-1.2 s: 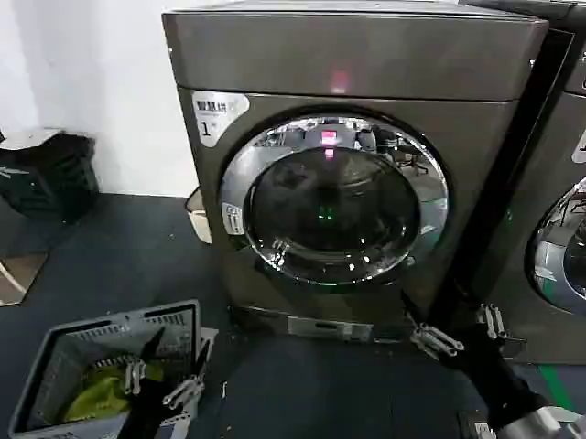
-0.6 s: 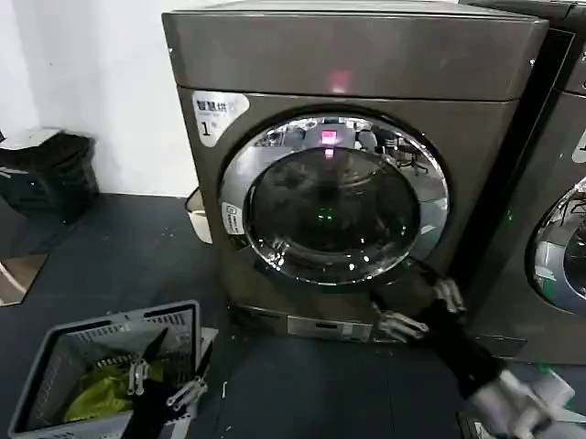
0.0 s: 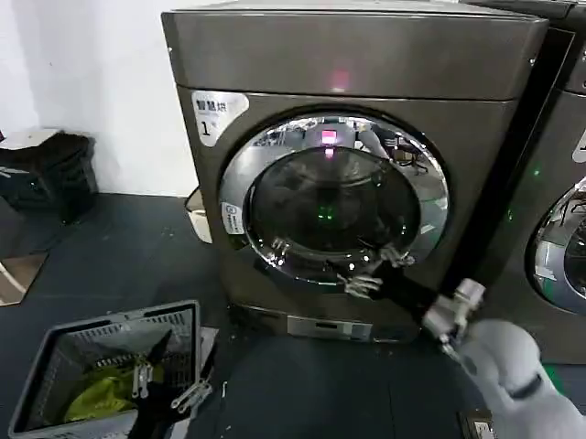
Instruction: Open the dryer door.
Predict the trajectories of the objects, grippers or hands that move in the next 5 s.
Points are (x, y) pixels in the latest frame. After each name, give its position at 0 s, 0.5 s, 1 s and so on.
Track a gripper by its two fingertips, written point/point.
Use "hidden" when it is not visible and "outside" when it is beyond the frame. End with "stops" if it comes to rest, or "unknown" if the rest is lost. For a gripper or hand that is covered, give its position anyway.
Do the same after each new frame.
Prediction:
round chrome and glass dryer door: (333, 199) (333, 199) (333, 199) (333, 199) (332, 203) (330, 225) (343, 259) (360, 284) (441, 303) (537, 308) (560, 292)
left gripper: (170, 330)/(215, 343) (175, 333)/(221, 345) (179, 333)/(224, 346) (177, 330)/(222, 342) (166, 314)/(207, 327) (148, 271)/(183, 279) (185, 230)/(215, 242) (277, 218)/(302, 245) (366, 254)/(384, 296) (424, 288)/(440, 336) (464, 286)/(484, 332)
right gripper: (327, 262)/(359, 240) (271, 252)/(300, 227) (238, 245)/(265, 220) (222, 244)/(249, 220) (215, 258)/(242, 231) (234, 317)/(247, 274) (294, 377)/(293, 319) (393, 377)/(392, 321) outside outside outside

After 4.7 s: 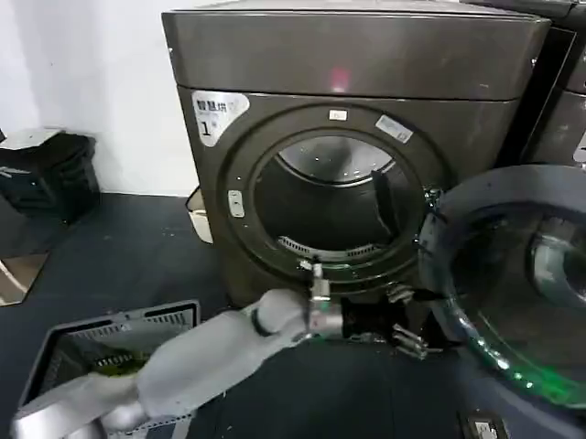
round chrome and glass dryer door: (560, 300) (559, 286) (559, 272) (560, 274) (561, 276) (562, 279) stops
left gripper: (446, 295)/(461, 344) (480, 278)/(504, 321) (515, 260)/(546, 298) (470, 244)/(494, 280) (396, 242)/(414, 277) (277, 261)/(291, 295) (181, 290)/(194, 325) (110, 313)/(118, 352) (85, 322)/(84, 365) (83, 323)/(81, 366) (82, 324)/(79, 367)

